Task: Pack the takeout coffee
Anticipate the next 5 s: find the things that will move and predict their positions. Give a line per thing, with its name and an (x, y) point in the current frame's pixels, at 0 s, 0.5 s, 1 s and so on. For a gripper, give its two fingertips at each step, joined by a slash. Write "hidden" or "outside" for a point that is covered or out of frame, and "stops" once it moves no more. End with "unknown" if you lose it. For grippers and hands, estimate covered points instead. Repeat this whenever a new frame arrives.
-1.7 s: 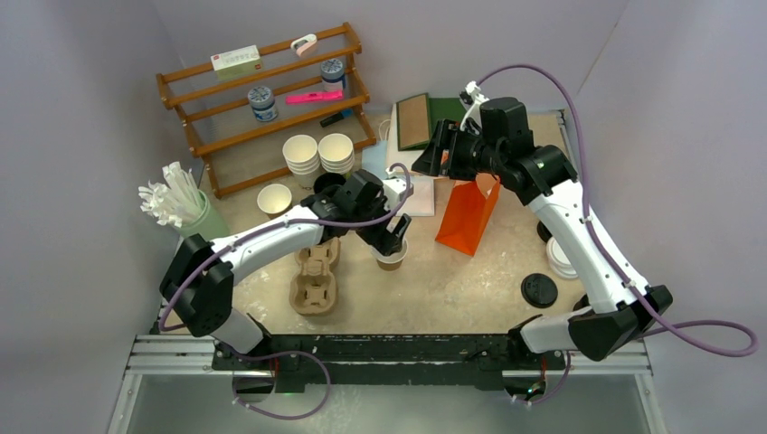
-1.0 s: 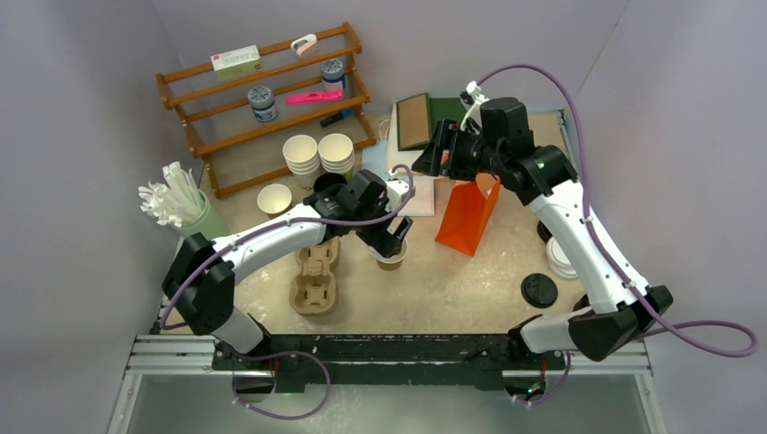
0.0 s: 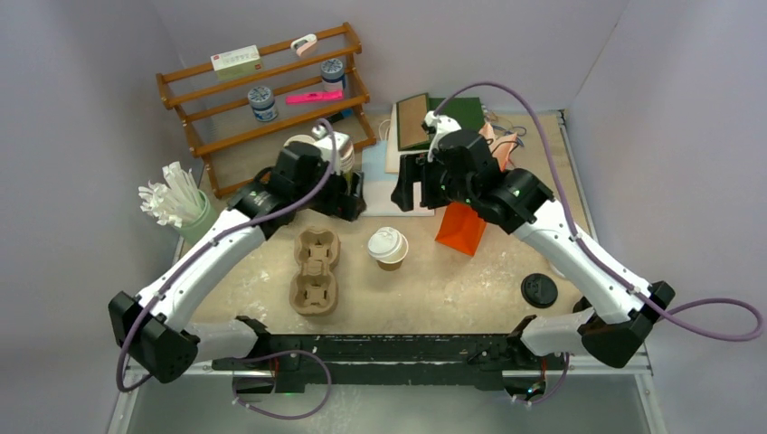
left gripper: (354, 219)/(361, 198) (335, 212)/(336, 188) (317, 205)/(312, 177) (313, 204)/(307, 175) (313, 204)/(307, 175) (313, 204)/(307, 175) (313, 205)/(307, 177) (316, 207)/(311, 179) (327, 210)/(324, 184) (337, 213)/(336, 189) (347, 220)/(348, 200)
right gripper: (394, 200)/(406, 211) (382, 227)/(399, 224) (370, 254)/(391, 237) (367, 261)/(389, 241) (366, 261)/(387, 241) (365, 262)/(387, 241) (365, 259)/(386, 240) (368, 255)/(388, 239) (375, 255)/(394, 241) (383, 254)/(399, 242) (386, 256)/(403, 244)

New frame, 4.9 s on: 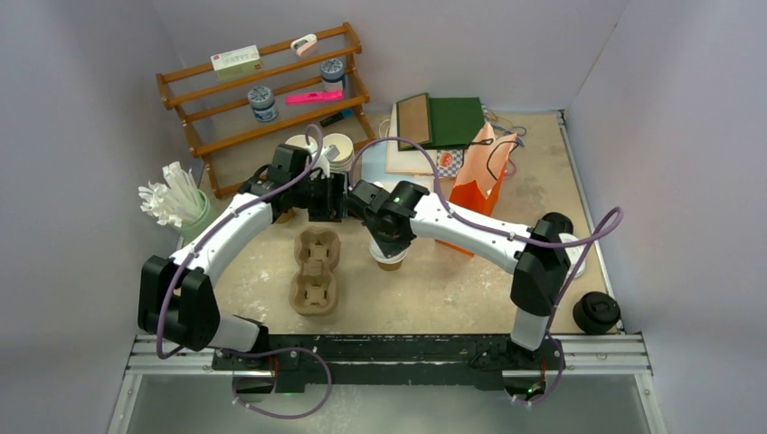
left gripper: (346, 219)/(346, 198) (354, 227)/(362, 213) (361, 234)/(379, 229) (364, 239)/(381, 234) (367, 241)/(382, 236) stops
right gripper: (386, 257)/(403, 243) (389, 252)/(408, 245) (392, 247)/(413, 246) (397, 249)/(413, 248) stops

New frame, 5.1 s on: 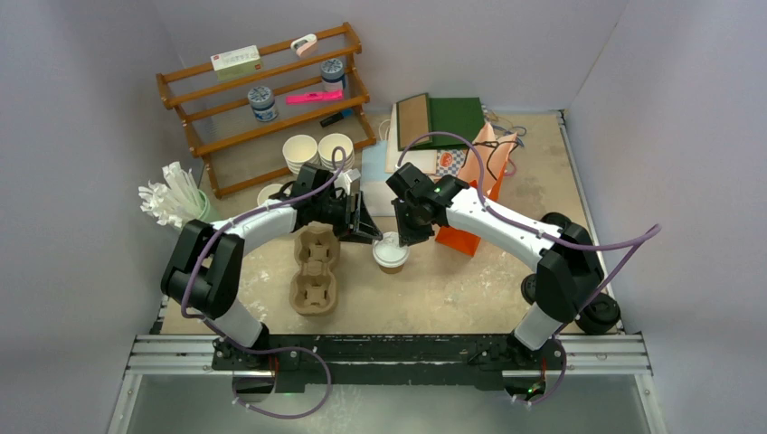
left gripper: (373, 242)/(383, 237) (364, 230)/(376, 227) (353, 217)/(357, 211) (353, 219)/(358, 213) (353, 221)/(360, 215) (354, 221)/(360, 215) (354, 221)/(360, 215) (354, 221)/(360, 215) (354, 222)/(360, 217) (353, 228)/(361, 223) (351, 236)/(361, 230)
right gripper: (400, 246)/(412, 243) (394, 243)/(415, 237) (391, 261)/(406, 244) stops

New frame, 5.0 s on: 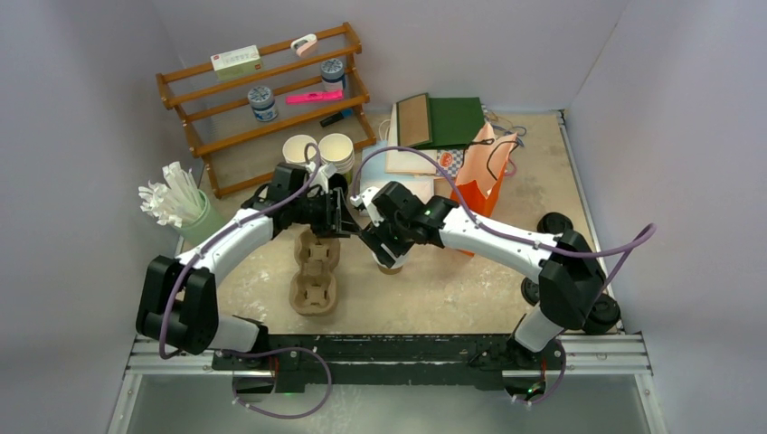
left gripper: (351, 236)/(361, 230) (357, 239)/(366, 233) (362, 241)/(370, 235) (364, 242)/(372, 236) (366, 243)/(374, 237) (366, 242)/(374, 236) (368, 242)/(376, 236) (369, 241)/(377, 235) (363, 238)/(373, 233) (361, 251)/(370, 245) (362, 250)/(371, 244)

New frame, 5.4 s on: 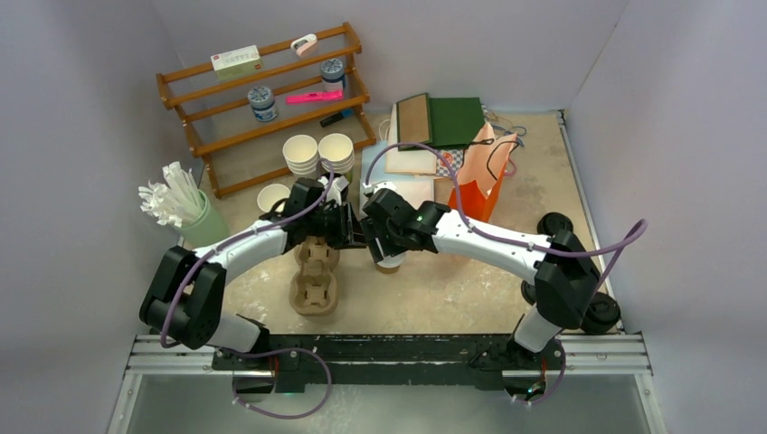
brown coffee cup with white lid: (387, 252) (387, 252) (387, 251) (388, 246) (390, 240) (383, 235) (371, 230) (372, 235) (375, 242) (379, 249) (382, 255)
left gripper: (363, 248)/(372, 242) (364, 248)/(373, 242) (364, 246)/(373, 240) (363, 243)/(372, 237) (361, 240)/(370, 234) (359, 238)/(368, 233) (356, 237)/(367, 234) (351, 236)/(362, 231) (346, 234)/(357, 228) (341, 232)/(352, 224) (335, 231)/(347, 221)
right gripper: (376, 261)/(398, 252) (376, 261)/(398, 252) (373, 259)/(395, 250) (372, 255)/(394, 247) (372, 250)/(394, 245) (376, 242)/(398, 237) (385, 230)/(404, 227) (383, 234)/(404, 229) (380, 239)/(402, 233) (377, 244)/(401, 238) (374, 250)/(399, 242)

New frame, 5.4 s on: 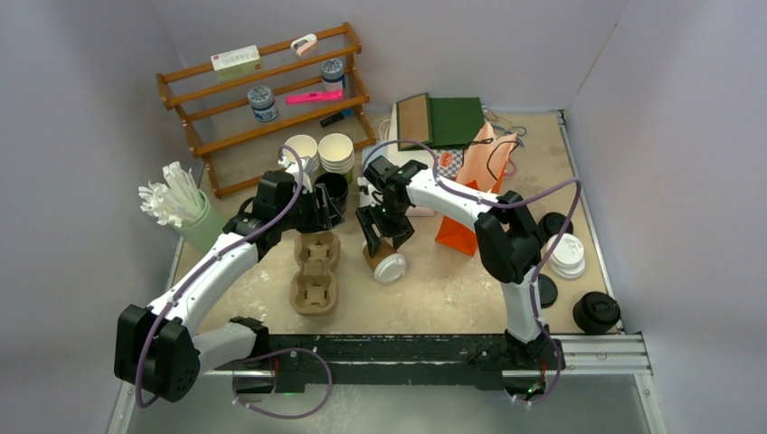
brown coffee cup with white lid: (385, 261) (405, 277) (418, 288) (383, 266) (379, 267) (375, 268) (379, 271) (381, 273) stops
left gripper: (331, 229)/(343, 218) (333, 236)/(346, 227) (334, 243)/(349, 234) (329, 249)/(349, 235) (320, 250)/(337, 234) (312, 251)/(327, 233) (319, 256)/(335, 241) (326, 261)/(343, 247) (334, 264)/(350, 251) (341, 267)/(358, 255) (349, 270)/(366, 259)
right gripper: (372, 254)/(398, 246) (390, 271)/(416, 260) (403, 281)/(429, 272) (378, 249)/(403, 261) (373, 248)/(399, 262) (368, 246)/(394, 262) (360, 240)/(390, 259) (358, 237)/(389, 259) (369, 238)/(398, 270) (381, 240)/(406, 280) (392, 241)/(414, 290)

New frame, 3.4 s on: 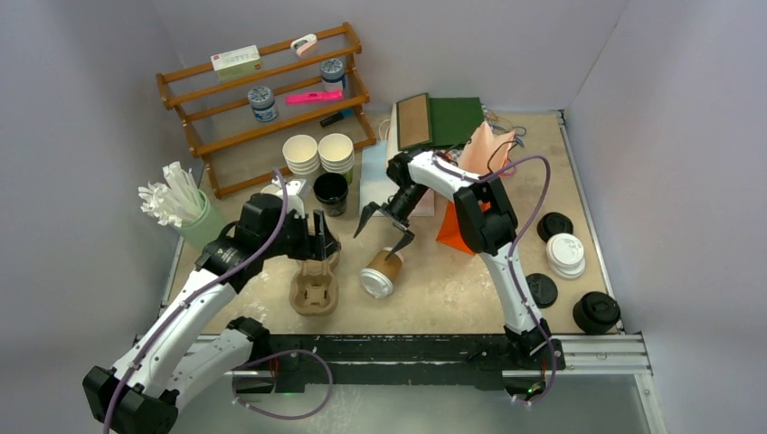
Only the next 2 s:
left gripper: (324, 260)/(340, 246) (331, 263)/(348, 250) (339, 266)/(356, 254) (347, 269)/(364, 258) (355, 272)/(371, 262)
right gripper: (355, 236)/(387, 257) (366, 238)/(395, 267) (377, 239)/(404, 277) (389, 241)/(412, 287) (400, 242)/(420, 297)

